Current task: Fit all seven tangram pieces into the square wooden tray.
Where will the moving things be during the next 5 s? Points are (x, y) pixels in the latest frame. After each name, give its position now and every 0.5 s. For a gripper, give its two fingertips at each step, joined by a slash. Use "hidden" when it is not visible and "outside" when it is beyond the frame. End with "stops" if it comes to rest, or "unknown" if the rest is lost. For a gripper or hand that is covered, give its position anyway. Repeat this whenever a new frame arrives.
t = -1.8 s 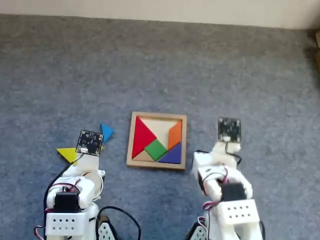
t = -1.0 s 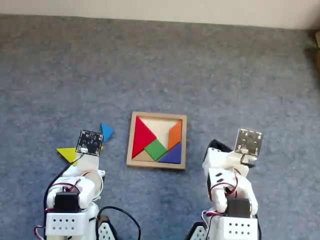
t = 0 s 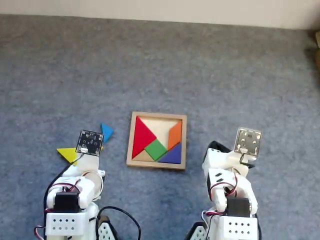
large yellow triangle: (80, 156) (80, 156) (80, 156) (80, 156) (80, 156) (79, 154) (73, 145) (70, 141) stops
left gripper: (86, 167)/(92, 168) (86, 167)/(92, 168) (73, 165)/(79, 166) (60, 159)/(68, 160) (61, 155)/(77, 163) (66, 153)/(89, 166) (64, 141)/(82, 149) (65, 129)/(99, 135) (58, 130)/(91, 140) (51, 136)/(76, 152) (52, 138)/(74, 155)

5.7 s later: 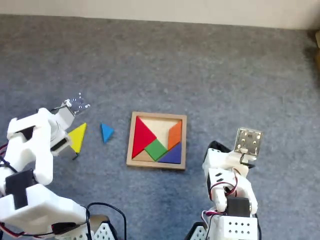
large yellow triangle: (71, 140) (73, 141) (73, 141) (72, 140) (71, 139) (70, 138) (70, 138) (70, 138) (70, 137) (73, 134) (77, 127)
left gripper: (57, 140)/(75, 158) (56, 139)/(75, 157) (62, 136)/(83, 155) (61, 135)/(81, 152) (61, 134)/(79, 149) (60, 133)/(77, 145) (60, 132)/(77, 144) (60, 131)/(77, 143) (61, 130)/(77, 142) (64, 132)/(77, 145) (65, 129)/(74, 140)

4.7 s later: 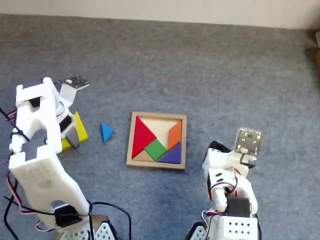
large yellow triangle: (74, 133) (78, 124) (78, 123) (78, 123) (78, 123) (78, 123) (77, 123) (76, 124) (74, 123) (77, 121) (82, 123)
left gripper: (65, 133)/(77, 146) (65, 127)/(73, 136) (67, 123)/(84, 132) (69, 119)/(94, 128) (69, 119)/(95, 129) (68, 115)/(95, 124) (68, 115)/(95, 125) (67, 118)/(95, 129) (67, 117)/(90, 129) (70, 115)/(85, 124) (75, 116)/(82, 122)

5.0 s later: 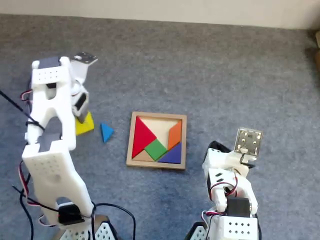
large yellow triangle: (82, 123) (93, 124) (95, 124) (97, 125) (98, 124) (112, 123) (128, 125) (140, 128) (152, 131) (152, 138) (151, 140)
left gripper: (75, 116)/(82, 122) (88, 117)/(93, 123) (90, 118)/(95, 123) (92, 119)/(98, 125) (95, 119)/(100, 124) (110, 119)/(115, 124) (127, 122)/(132, 127) (141, 126)/(145, 131) (154, 130)/(158, 136) (159, 124)/(164, 129) (158, 119)/(163, 124)

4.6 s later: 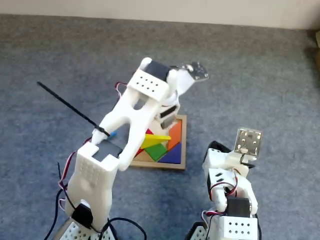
large yellow triangle: (151, 140) (151, 140) (151, 140) (147, 134) (148, 133) (149, 132) (148, 127) (148, 127) (150, 125) (157, 127) (159, 128)
left gripper: (160, 122)/(165, 127) (158, 119)/(162, 123) (140, 135)/(145, 141) (130, 126)/(134, 131) (132, 131)/(138, 137) (135, 137)/(141, 143) (142, 134)/(146, 140) (142, 129)/(146, 134) (143, 122)/(148, 126) (151, 124)/(156, 129) (155, 127)/(160, 132)

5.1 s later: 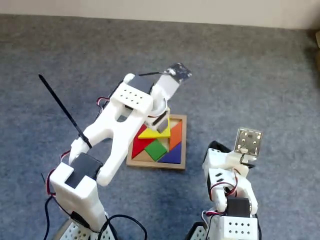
large yellow triangle: (159, 128) (159, 128) (159, 128) (160, 126) (162, 122) (162, 122) (162, 122) (162, 122) (161, 123) (159, 125) (159, 125)
left gripper: (156, 127)/(161, 133) (146, 131)/(151, 137) (136, 135)/(141, 141) (131, 131)/(136, 136) (130, 121)/(135, 125) (143, 121)/(149, 125) (157, 120)/(162, 124) (164, 118)/(170, 121) (163, 115)/(170, 118) (156, 121)/(164, 124) (126, 123)/(142, 126)

